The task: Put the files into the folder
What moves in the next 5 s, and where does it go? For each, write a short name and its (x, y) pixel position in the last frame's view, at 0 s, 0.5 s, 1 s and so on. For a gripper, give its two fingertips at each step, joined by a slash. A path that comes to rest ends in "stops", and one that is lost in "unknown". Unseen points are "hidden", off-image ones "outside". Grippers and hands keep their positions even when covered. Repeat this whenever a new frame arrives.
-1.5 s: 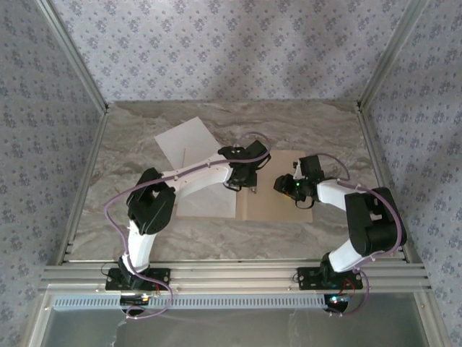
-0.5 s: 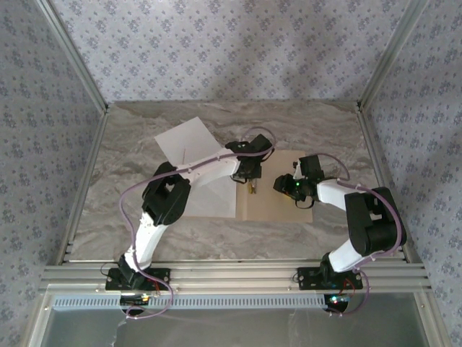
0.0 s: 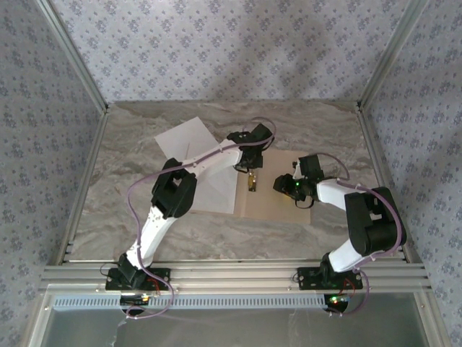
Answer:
tan folder with metal clip: (245, 182) (252, 183) (258, 183) stops
white paper sheet: (193, 153) (193, 153) (193, 153) (181, 158) (168, 164) (164, 166) (161, 168) (153, 180) (147, 184) stops
robot's left gripper: (248, 163)/(250, 163) (224, 151)/(232, 150) (185, 168)/(194, 165) (186, 174)/(192, 171) (173, 180)/(179, 177) (149, 188)/(156, 183) (178, 182)/(184, 178) (171, 196)/(177, 193) (153, 204)/(165, 198) (118, 197)/(137, 179) (117, 200)/(135, 182)
robot's right gripper: (275, 187)/(283, 191) (278, 185)/(286, 190) (288, 184)/(296, 190) (291, 177)/(301, 185) (289, 174)/(299, 182) (281, 174)/(291, 182) (268, 167)/(278, 176) (258, 168)/(267, 177) (224, 170)/(235, 176) (193, 168)/(204, 170) (175, 177)/(186, 178)

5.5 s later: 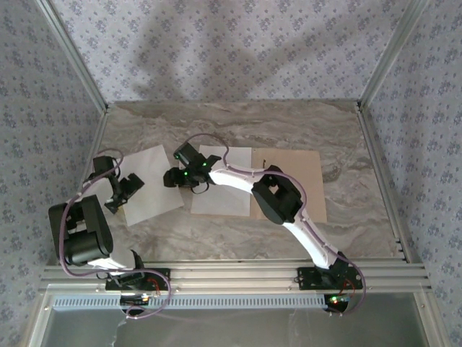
white paper sheet: (147, 184) (148, 184) (150, 182) (152, 178) (155, 174) (156, 174) (155, 173) (164, 164) (181, 151) (221, 148) (247, 150)
robot's left gripper: (121, 204)/(139, 186) (122, 203)/(139, 186) (128, 200)/(144, 183) (136, 196)/(148, 181) (142, 192)/(151, 180) (152, 191)/(157, 183) (153, 188)/(157, 182) (157, 181)/(160, 176) (180, 162)/(183, 158) (219, 155)/(222, 153) (241, 161)/(244, 159)
robot's right gripper: (167, 183)/(178, 183) (167, 185)/(178, 185) (167, 185)/(178, 185) (167, 185)/(178, 185) (167, 184)/(177, 185) (167, 184)/(177, 185) (178, 176)/(189, 178) (219, 161)/(228, 166) (247, 164)/(254, 172) (258, 172)/(260, 178) (262, 168)/(260, 173)

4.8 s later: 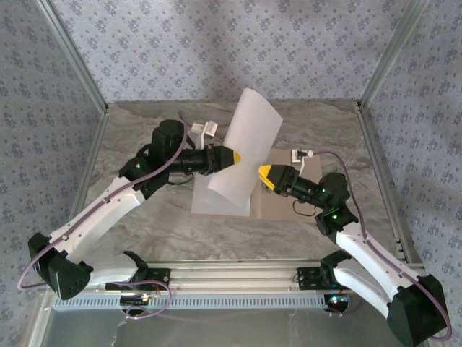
tan folder with metal clip: (259, 183) (259, 183) (259, 183) (259, 183) (259, 183) (259, 183) (259, 183) (259, 183) (255, 184) (243, 188) (233, 192)
white paper sheet: (245, 147) (251, 154) (254, 154) (258, 157) (259, 159) (265, 168) (273, 176) (277, 179) (278, 177) (265, 174) (252, 177)
robot's left gripper: (236, 160)/(240, 158) (240, 167)/(243, 165) (241, 167)/(244, 165) (246, 170)/(249, 167) (245, 170)/(249, 167) (232, 174)/(244, 169) (210, 182)/(227, 179) (220, 193)/(233, 189) (210, 205)/(222, 200) (193, 207)/(204, 201) (183, 215)/(194, 208)
robot's right gripper: (260, 168)/(259, 173) (264, 167)/(261, 170) (266, 165)/(263, 168) (266, 166)/(263, 169) (264, 169)/(264, 169) (265, 173)/(265, 173) (278, 172)/(278, 172) (278, 179)/(278, 179) (279, 175)/(279, 175) (275, 170)/(275, 170) (246, 165)/(246, 165)

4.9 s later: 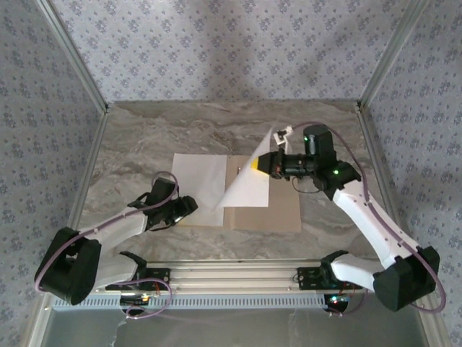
white paper sheet: (250, 175) (255, 182) (260, 189) (262, 193) stops
robot's right gripper: (252, 166)/(252, 166) (263, 178)/(263, 178) (276, 200)/(276, 200) (278, 200)/(278, 200) (276, 201)/(276, 201) (275, 202)/(275, 202) (275, 201)/(275, 201) (275, 199)/(275, 200) (274, 199)/(275, 200) (273, 196)/(280, 198) (273, 198)/(284, 201)

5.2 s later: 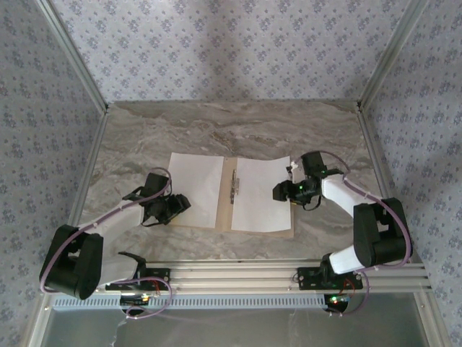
tan folder with metal clip: (228, 194) (229, 194) (229, 193) (230, 193) (236, 190) stops
white paper sheet: (262, 194) (263, 195) (264, 195) (265, 195) (272, 191) stops
robot's left gripper: (177, 215)/(187, 207) (177, 215)/(188, 207) (177, 215)/(188, 207) (178, 214)/(189, 206) (189, 214)/(199, 207) (189, 215)/(200, 207) (191, 194)/(208, 186) (219, 167)/(235, 164) (234, 163)/(248, 161) (245, 165)/(257, 162) (247, 169)/(259, 167)
robot's right gripper: (274, 197)/(285, 200) (273, 198)/(288, 201) (275, 199)/(292, 202) (278, 196)/(296, 200) (277, 193)/(295, 198) (269, 196)/(285, 201) (268, 195)/(284, 200) (277, 189)/(292, 195) (281, 185)/(294, 193) stops

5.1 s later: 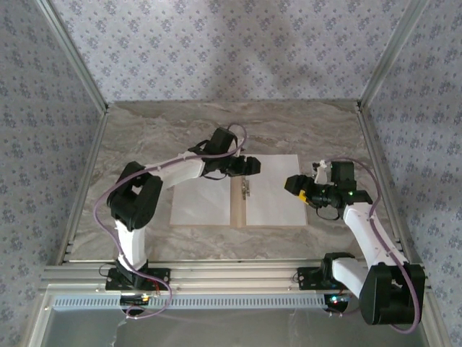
tan folder with metal clip: (238, 189) (238, 189) (238, 189) (238, 189) (238, 189) (246, 187) (253, 184) stops
white paper sheet: (274, 189) (274, 189) (274, 189) (274, 189) (274, 189) (282, 187) (288, 184) stops
robot's left gripper: (248, 172)/(260, 170) (241, 164)/(253, 162) (213, 173)/(223, 171) (185, 199)/(195, 197) (180, 213)/(190, 210) (190, 208)/(199, 206) (196, 206)/(206, 205) stops
robot's right gripper: (284, 185)/(296, 194) (284, 185)/(296, 194) (283, 181)/(295, 191) (271, 179)/(286, 187) (262, 183)/(278, 189) (258, 180)/(276, 184) (254, 176)/(268, 177) (253, 178)/(263, 178) (255, 180)/(263, 180) stops

